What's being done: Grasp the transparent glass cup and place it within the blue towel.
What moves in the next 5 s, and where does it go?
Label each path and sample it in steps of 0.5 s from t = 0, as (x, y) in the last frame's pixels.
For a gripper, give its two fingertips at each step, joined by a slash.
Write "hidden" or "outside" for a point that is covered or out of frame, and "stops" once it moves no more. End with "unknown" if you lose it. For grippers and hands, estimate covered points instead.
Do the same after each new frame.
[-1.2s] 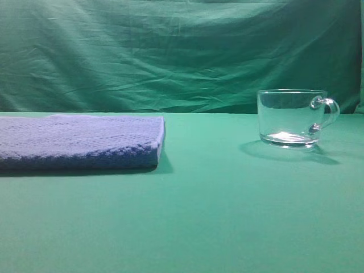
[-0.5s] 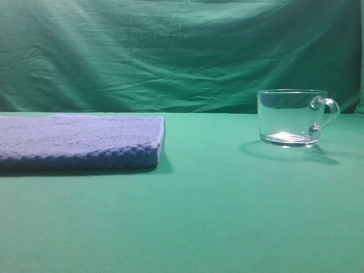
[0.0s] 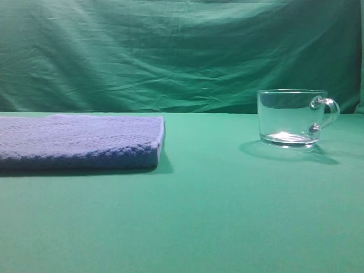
transparent glass cup: (295, 117) (295, 117) (295, 117) (295, 117) (295, 117) (295, 117) (286, 110) (219, 93) (91, 78) (61, 104) (59, 107)
black robot gripper: outside outside outside outside outside (321, 98)/(359, 99) (311, 111)/(335, 111) (245, 91)/(256, 91) (115, 78)/(126, 78) (76, 106)/(102, 103) outside

